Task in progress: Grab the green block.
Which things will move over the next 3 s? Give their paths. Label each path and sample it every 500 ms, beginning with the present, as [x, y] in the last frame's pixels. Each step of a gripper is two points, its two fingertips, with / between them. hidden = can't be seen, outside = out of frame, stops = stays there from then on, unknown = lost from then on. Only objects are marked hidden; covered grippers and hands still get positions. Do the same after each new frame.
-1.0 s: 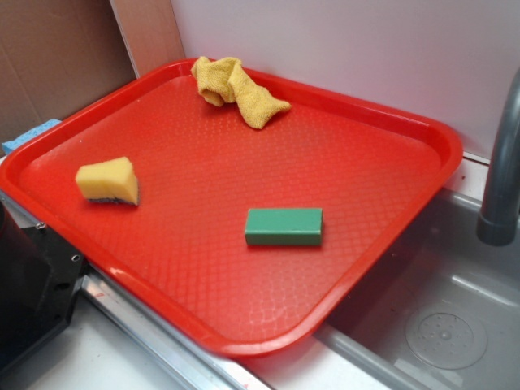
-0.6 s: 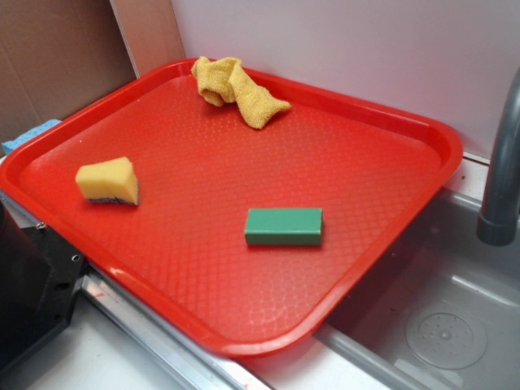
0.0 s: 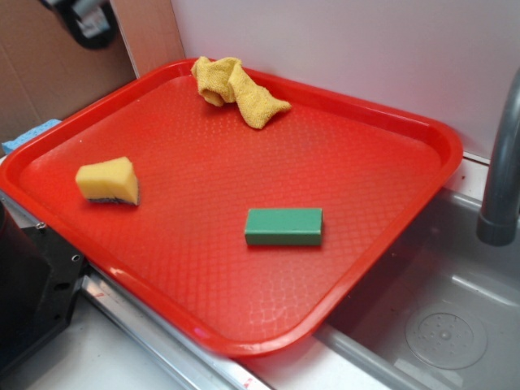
green block: [284, 227] [284, 227] [284, 227] [286, 226] [288, 226] [255, 193] [188, 76]
robot's right gripper: [79, 12]/[107, 39] [196, 63]/[208, 105] [256, 136]/[264, 183] [269, 208]/[271, 263] [274, 219]/[280, 268] [245, 208]/[256, 245] [164, 81]/[194, 101]

